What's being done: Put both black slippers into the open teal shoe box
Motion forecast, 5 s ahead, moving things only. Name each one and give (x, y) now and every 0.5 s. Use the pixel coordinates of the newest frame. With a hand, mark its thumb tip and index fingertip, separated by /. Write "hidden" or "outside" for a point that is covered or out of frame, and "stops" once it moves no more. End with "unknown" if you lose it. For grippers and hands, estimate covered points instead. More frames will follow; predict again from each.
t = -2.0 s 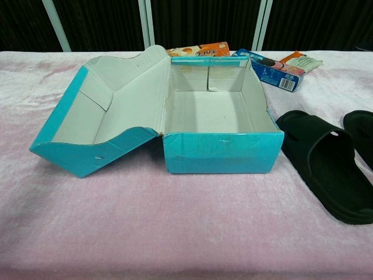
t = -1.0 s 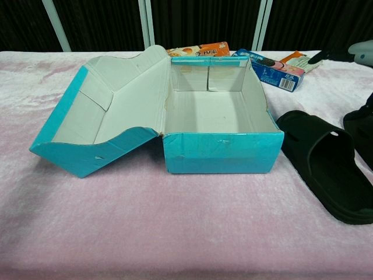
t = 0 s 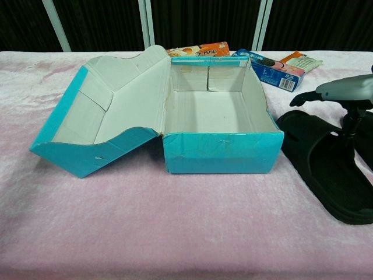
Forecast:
teal shoe box: (162, 114) (162, 114) (162, 114) (162, 114) (162, 114) (162, 114) (162, 114) (163, 115) (167, 121) (176, 133) (180, 137)
black slipper: (330, 166) (337, 169) (348, 131) (346, 85) (283, 58) (235, 54) (218, 55) (211, 68) (210, 98) (217, 120) (219, 125)
five-fingered robot hand: (332, 149)/(290, 105) (338, 146)/(304, 117) (350, 107)/(318, 74) (355, 52)/(323, 21) (297, 24)/(271, 0) (244, 24)/(227, 0) (227, 29)/(215, 2) (221, 42)/(211, 13) (218, 77)/(207, 45) (224, 98)/(212, 69) (229, 105)/(214, 75)

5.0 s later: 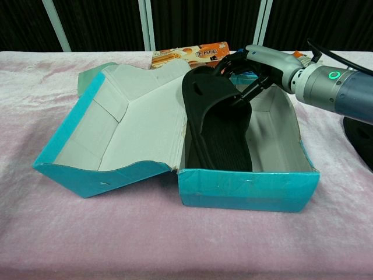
teal shoe box: (180, 137) (180, 138) (181, 140) (181, 140) (181, 140) (187, 139) (202, 135) (207, 134) stops
black slipper: (219, 125) (220, 129) (223, 129) (223, 130) (223, 130) (228, 131) (241, 132) (246, 130) (246, 130) (244, 134) (244, 134)
five-fingered robot hand: (229, 105)/(214, 75) (230, 124)/(209, 75) (247, 120)/(217, 63) (262, 109)/(224, 58) (247, 96)/(210, 69) (238, 110)/(208, 87) (245, 117)/(214, 95) (247, 117)/(216, 90) (286, 124)/(252, 87) (274, 142)/(240, 108) (298, 105)/(263, 70)

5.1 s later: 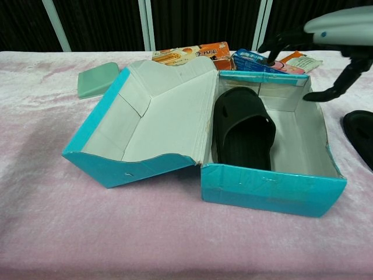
black slipper: (366, 143) (366, 143) (366, 143) (366, 143) (364, 145) (367, 147) (367, 128) (367, 79) (351, 72) (318, 77) (295, 75)
five-fingered robot hand: (303, 97)/(268, 63) (372, 108)/(340, 71) (372, 137)/(360, 96) (372, 144)/(366, 110) (372, 149)/(360, 118) (372, 149)/(363, 121) (372, 134)/(368, 106) (372, 79)/(371, 54) (360, 48)/(336, 27) (330, 39)/(296, 21) (312, 43)/(287, 18)

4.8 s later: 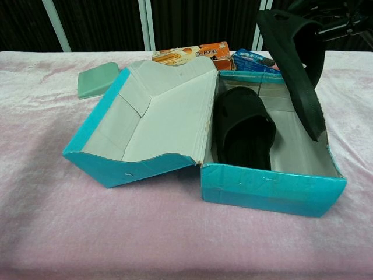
teal shoe box: (206, 134) (206, 134) (207, 135) (213, 137) (219, 139) (222, 140) (226, 141) (228, 142) stops
black slipper: (244, 134) (244, 134) (245, 134) (250, 137) (255, 140) (258, 140) (262, 142) (263, 143) stops
black slipper: (296, 69) (293, 83) (298, 103) (301, 120) (305, 122) (312, 121) (313, 126) (311, 131) (311, 131) (311, 131) (312, 138)
five-fingered robot hand: (314, 35)/(287, 13) (311, 55)/(287, 26) (312, 82)/(292, 47) (313, 102)/(293, 69) (319, 109)/(295, 52) (334, 118)/(307, 59) (349, 127)/(313, 65) (354, 122)/(310, 51) (319, 86)/(281, 66) (315, 92)/(280, 71) (319, 118)/(279, 91)

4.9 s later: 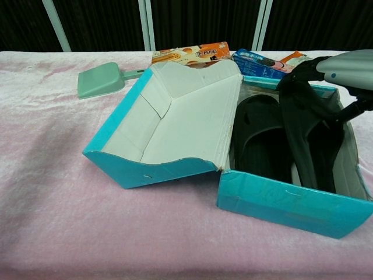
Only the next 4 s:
black slipper: (311, 136) (315, 146) stops
five-fingered robot hand: (318, 114)/(279, 87) (323, 133)/(282, 107) (326, 123)/(286, 83) (328, 114)/(290, 64) (372, 111)/(351, 57) (341, 120)/(303, 95) (336, 128)/(293, 109) (337, 134)/(295, 113) (337, 137)/(296, 116)

